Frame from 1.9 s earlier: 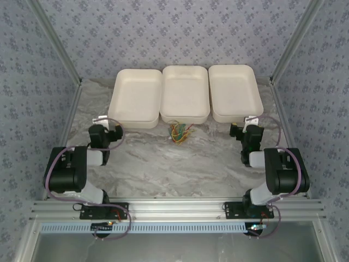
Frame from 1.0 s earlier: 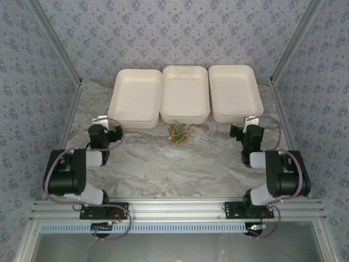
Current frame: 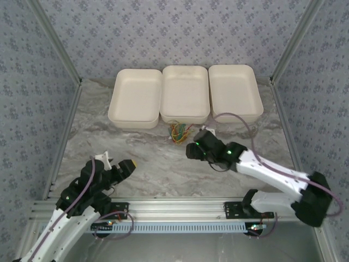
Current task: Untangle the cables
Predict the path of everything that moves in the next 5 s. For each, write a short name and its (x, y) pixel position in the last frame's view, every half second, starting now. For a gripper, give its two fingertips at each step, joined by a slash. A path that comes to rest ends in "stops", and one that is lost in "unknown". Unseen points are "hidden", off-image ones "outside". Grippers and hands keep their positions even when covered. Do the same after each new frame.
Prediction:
red cable: (180, 133) (180, 133) (180, 135) (179, 144) (181, 152) (183, 156) (186, 155) (189, 155) (191, 159) stops
red cable: (181, 134) (181, 134) (181, 136) (180, 146) (182, 153) (184, 157) (187, 156) (190, 156) (192, 160) stops
green cable: (179, 131) (179, 131) (179, 134) (179, 143) (180, 152) (183, 155) (186, 154) (190, 155) (192, 159) stops
yellow cable: (179, 134) (179, 134) (179, 137) (178, 145) (181, 153) (184, 156) (186, 154) (190, 154) (193, 159) stops
thin yellow-orange cable: (178, 132) (178, 132) (178, 134) (177, 143) (180, 151) (183, 155) (185, 153) (189, 154) (192, 158) stops
robot's left gripper: (128, 169)/(135, 163) (143, 161)/(155, 159) (152, 147)/(164, 143) (155, 150)/(166, 145) (166, 156)/(180, 149) (168, 157)/(172, 154) (175, 152)/(175, 152) (182, 150)/(182, 150) stops
robot's right gripper: (190, 149)/(205, 150) (182, 138)/(191, 140) (181, 133)/(187, 135) (183, 137)/(183, 137) (189, 153)/(190, 153) (188, 157)/(189, 157) (187, 156)/(192, 157) (185, 139)/(199, 147) (193, 147)/(206, 158) (192, 148)/(203, 159) (191, 144)/(204, 157)

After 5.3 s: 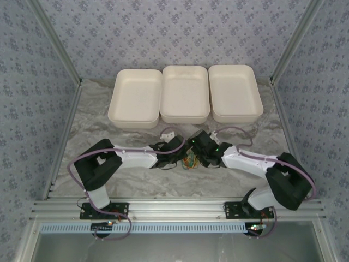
red cable: (189, 160) (183, 154) (178, 148) (172, 144) (168, 146) (175, 148) (182, 150) (182, 151) (183, 151) (183, 151) (176, 149)
red cable: (190, 160) (186, 155) (183, 150) (176, 143) (173, 144) (178, 148) (184, 151) (184, 152) (185, 152) (186, 152) (188, 153)
green cable: (190, 160) (188, 153) (185, 147) (178, 142) (170, 142) (175, 147) (181, 152) stops
yellow cable: (191, 160) (187, 154) (182, 147) (176, 144) (170, 147) (176, 149) (183, 151) (183, 151) (184, 152) (186, 152) (194, 150)
thin yellow-orange cable: (190, 160) (185, 154) (180, 147) (173, 144) (168, 147) (174, 149) (181, 151) (181, 151) (182, 152) (183, 152) (190, 151)
robot's left gripper: (182, 151)/(182, 151) (177, 150)/(177, 150) (169, 148)/(169, 147) (155, 144)/(155, 143) (153, 148)/(153, 148) (154, 148)/(154, 147) (142, 149)/(144, 144) (156, 161)/(162, 153) (167, 158)/(170, 154) (170, 155)/(171, 154) (145, 139)/(145, 139)
robot's right gripper: (189, 144)/(201, 156) (196, 152)/(196, 153) (195, 134)/(195, 135) (194, 128)/(196, 132) (190, 134)/(197, 141) (181, 137)/(181, 137) (194, 139)/(194, 139) (194, 139)/(195, 139) (195, 140)/(195, 140) (195, 141)/(196, 142) (211, 139)/(211, 139)

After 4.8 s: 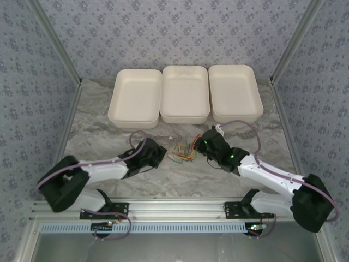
red cable: (184, 151) (163, 146) (157, 152) (156, 153) (156, 152) (156, 151) (148, 142) (144, 138) (160, 156) (167, 153) (165, 144)
red cable: (187, 152) (189, 153) (183, 159) (182, 160) (182, 160) (183, 160) (202, 156) (208, 153) (199, 152) (210, 137) (218, 128)
green cable: (182, 154) (180, 150) (175, 156) (174, 157) (174, 157) (174, 157) (199, 148) (206, 143) (194, 144) (206, 128) (215, 120)
yellow cable: (187, 152) (205, 147) (206, 154) (206, 154) (206, 153) (206, 151) (212, 148) (215, 146) (209, 145) (217, 137) (225, 132)
thin yellow-orange cable: (184, 152) (199, 149) (200, 155) (199, 156) (199, 156) (199, 156) (198, 151) (199, 145) (193, 143) (202, 136) (207, 132)
robot's left gripper: (166, 151)/(166, 151) (121, 139)/(121, 138) (119, 141)/(119, 141) (128, 144)/(128, 143) (129, 143)/(129, 142) (130, 143)/(130, 143) (114, 131)/(115, 131) (108, 123)/(109, 123) (142, 147)/(143, 147) (145, 143)/(146, 143) (115, 138)/(115, 138)
robot's right gripper: (198, 142)/(198, 142) (224, 137)/(225, 137) (224, 142)/(225, 142) (193, 147)/(203, 148) (172, 163)/(185, 162) (175, 156)/(181, 156) (208, 144)/(209, 144) (211, 142)/(212, 142) (193, 142)/(193, 142) (210, 116)/(211, 116) (237, 111)/(237, 112)

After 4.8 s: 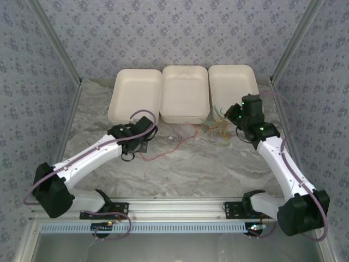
red cable: (169, 147) (160, 140) (151, 134) (145, 129) (152, 133) (151, 134) (151, 135) (151, 136) (153, 136) (155, 137) (165, 133)
red cable: (219, 126) (216, 131) (213, 137) (210, 142) stops
green cable: (218, 116) (212, 126) (207, 135) (202, 145) (203, 156) stops
yellow cable: (225, 131) (225, 133) (225, 135) (226, 136) (232, 136) stops
thin yellow-orange cable: (210, 130) (203, 134) (195, 139) (189, 143) (192, 147) stops
robot's left gripper: (135, 143)/(135, 143) (98, 130)/(99, 130) (109, 122)/(109, 121) (118, 113)/(119, 112) (124, 113)/(124, 113) (125, 116)/(125, 116) (125, 117)/(125, 117) (125, 117)/(125, 117) (125, 117)/(125, 117) (122, 120)/(122, 120) (120, 146)/(120, 146)
robot's right gripper: (230, 110)/(230, 111) (225, 118)/(226, 119) (213, 129)/(215, 131) (202, 129)/(211, 135) (183, 130)/(196, 133) (183, 123)/(195, 126) (187, 123)/(199, 126) (179, 124)/(191, 127) (180, 122)/(183, 123) (189, 119)/(189, 119) (228, 105)/(228, 105)

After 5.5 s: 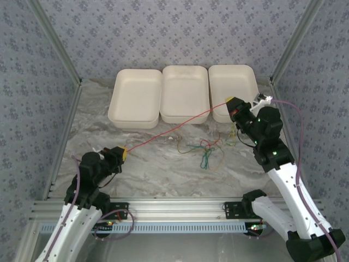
red cable: (177, 127) (199, 122) (197, 118) (183, 116) (176, 122) (155, 112) (130, 88) (129, 83) (139, 91) (139, 93) (140, 94)
white plastic tray: (136, 98) (136, 98) (136, 98) (136, 98) (136, 98) (136, 98) (136, 98) (136, 98) (136, 99) (134, 102) (133, 105)
robot's left gripper: (125, 149)/(125, 149) (127, 150)/(127, 147) (129, 129)/(135, 122) (168, 125)/(185, 137) (175, 122)/(188, 133) (173, 120)/(174, 120) (130, 85)/(131, 85) (137, 72)/(137, 72) (143, 93)/(144, 93) stops
robot's right gripper: (228, 99)/(229, 99) (228, 92)/(228, 93) (219, 77)/(219, 78) (200, 74)/(200, 74) (195, 77)/(196, 77) (197, 74)/(203, 79) (207, 97)/(221, 103) (201, 126)/(216, 129) (201, 127)/(217, 130) (203, 114)/(218, 119) (202, 115)/(217, 120)

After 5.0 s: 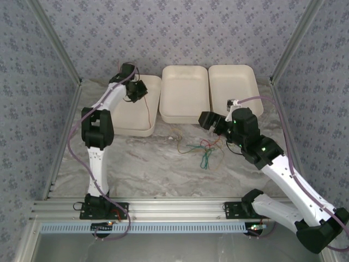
robot's left gripper: (145, 95)/(145, 94) (147, 100)/(147, 99) (147, 102)/(152, 95) (130, 106)/(138, 95) (158, 149)/(168, 147) (164, 159)/(176, 158) (177, 148)/(187, 144) (177, 130)/(187, 124) (175, 134)/(185, 129) stops
robot's right gripper: (202, 115)/(217, 120) (203, 116)/(218, 121) (202, 117)/(217, 122) (212, 117)/(227, 123) (225, 147)/(237, 155) (239, 144)/(249, 156) (241, 128)/(250, 137) (237, 121)/(247, 127) (239, 137)/(245, 140) (241, 135)/(248, 139) (242, 136)/(243, 137)

